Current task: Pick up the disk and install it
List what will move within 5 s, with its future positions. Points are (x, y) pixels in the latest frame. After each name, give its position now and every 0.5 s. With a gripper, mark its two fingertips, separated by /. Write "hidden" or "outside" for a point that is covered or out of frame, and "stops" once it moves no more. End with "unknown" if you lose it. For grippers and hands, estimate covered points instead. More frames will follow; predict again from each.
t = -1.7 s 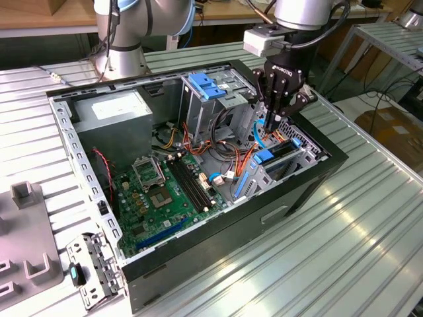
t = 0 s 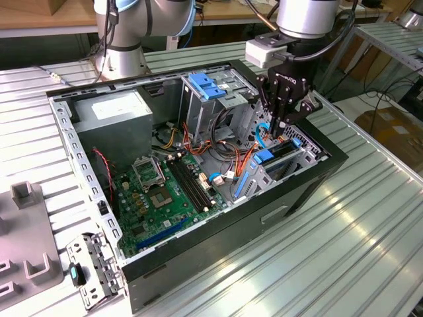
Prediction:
gripper: (276, 132)/(278, 133) (279, 136)/(282, 137) (280, 138)/(282, 140) stops

